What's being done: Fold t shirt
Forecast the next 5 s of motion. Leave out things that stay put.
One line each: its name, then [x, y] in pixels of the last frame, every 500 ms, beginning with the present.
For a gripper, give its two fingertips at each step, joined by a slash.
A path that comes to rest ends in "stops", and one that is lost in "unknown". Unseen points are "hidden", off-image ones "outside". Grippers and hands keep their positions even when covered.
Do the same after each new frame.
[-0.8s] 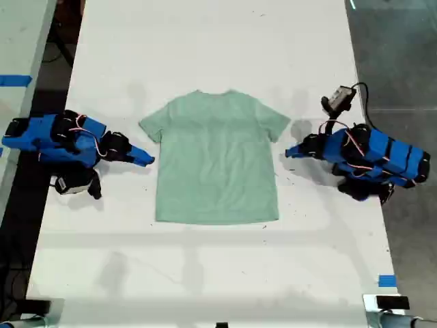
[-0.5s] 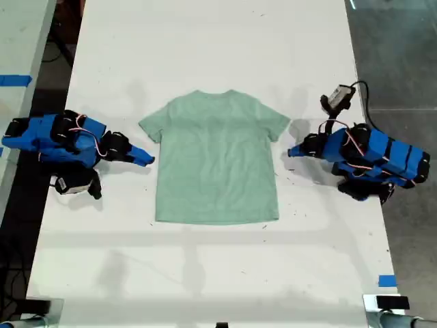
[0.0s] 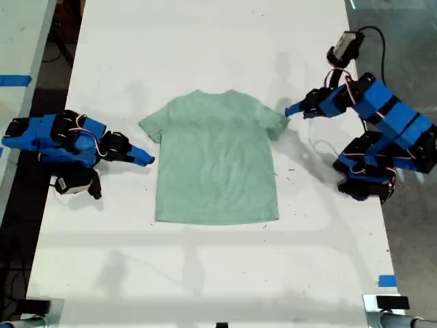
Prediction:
robot's right gripper: [300, 111]/[312, 115] [291, 112]/[302, 115] [289, 118]/[291, 118] [255, 101]/[257, 101] [226, 140]/[233, 138] [253, 111]/[263, 110] [290, 153]/[291, 153] [294, 160]/[295, 160] stops

